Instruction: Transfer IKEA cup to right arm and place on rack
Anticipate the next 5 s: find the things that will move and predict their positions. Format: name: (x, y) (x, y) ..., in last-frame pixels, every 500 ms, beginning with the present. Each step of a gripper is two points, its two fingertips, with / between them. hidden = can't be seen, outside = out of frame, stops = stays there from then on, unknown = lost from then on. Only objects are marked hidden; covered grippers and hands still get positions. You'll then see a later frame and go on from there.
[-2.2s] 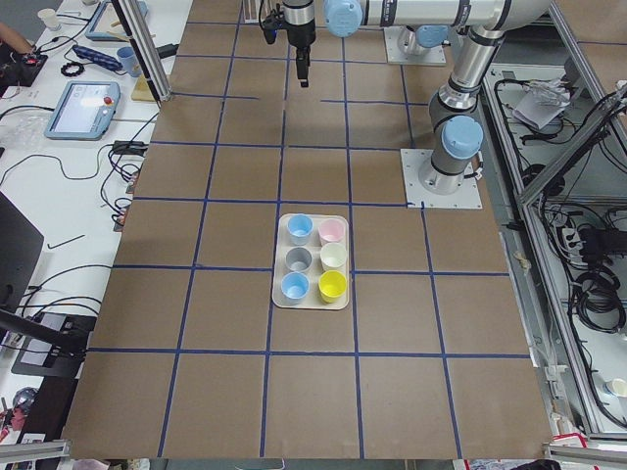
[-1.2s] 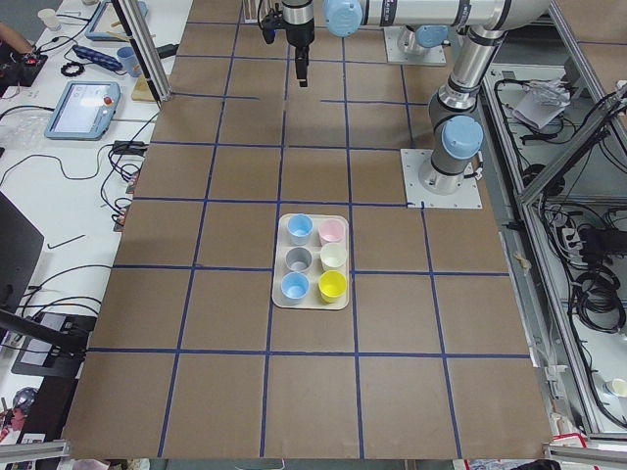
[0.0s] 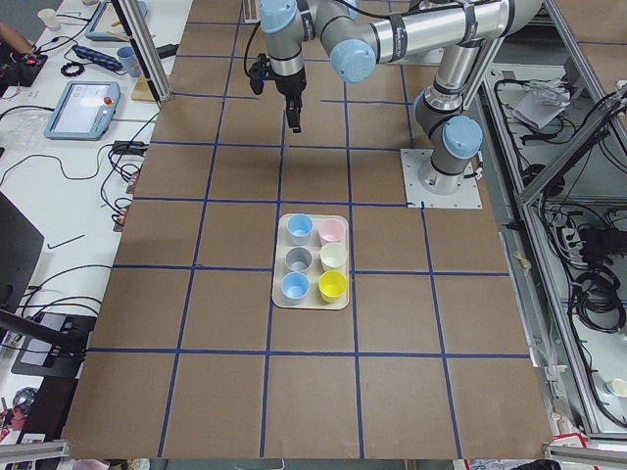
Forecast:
light blue cup: (300, 229) (300, 229) (300, 229) (300, 229) (300, 229) (300, 229) (300, 229) (301, 223) (303, 216) (298, 188) (286, 140)
robot's left gripper: (298, 133)/(299, 110) (296, 180)/(304, 155) (302, 212)/(313, 190) (296, 227)/(308, 206) (293, 238)/(306, 217) (294, 241)/(306, 221) (297, 243)/(307, 223) (301, 238)/(306, 228) (302, 231)/(302, 231) (294, 213)/(294, 212) (281, 160)/(281, 159)

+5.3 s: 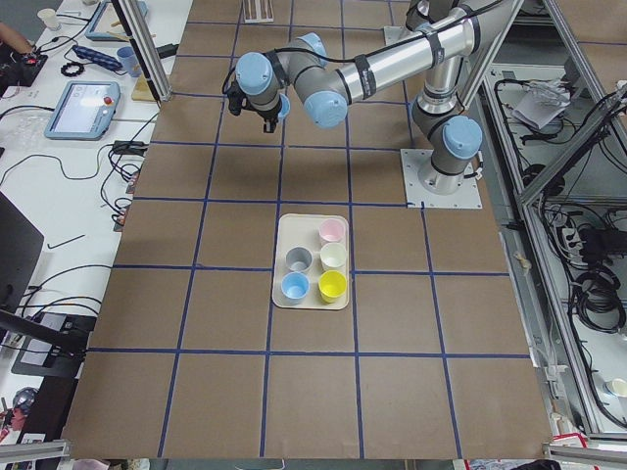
light blue cup: (277, 106) (276, 50) (285, 20) (301, 5) hidden hidden hidden hidden hidden hidden hidden
robot's left gripper: (275, 119)/(275, 118) (274, 58)/(274, 57) (287, 24)/(287, 23) (304, 10)/(304, 8) outside outside outside outside outside stops

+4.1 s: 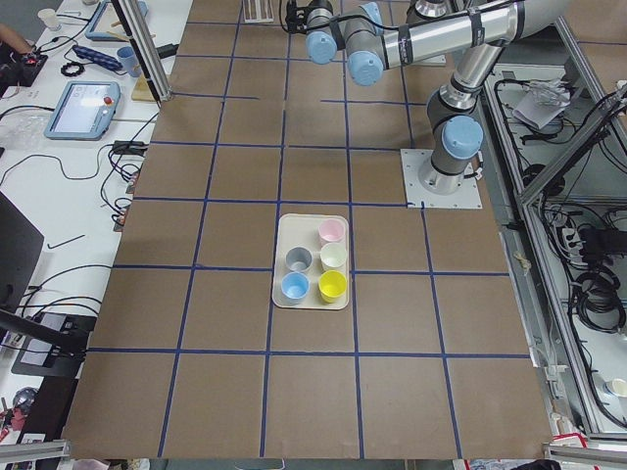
robot's left gripper: outside outside outside outside outside (322, 11)/outside (319, 31)/outside (311, 68)/(308, 38) (301, 99)/(301, 75) (297, 102)/(299, 83) (297, 99)/(301, 81)

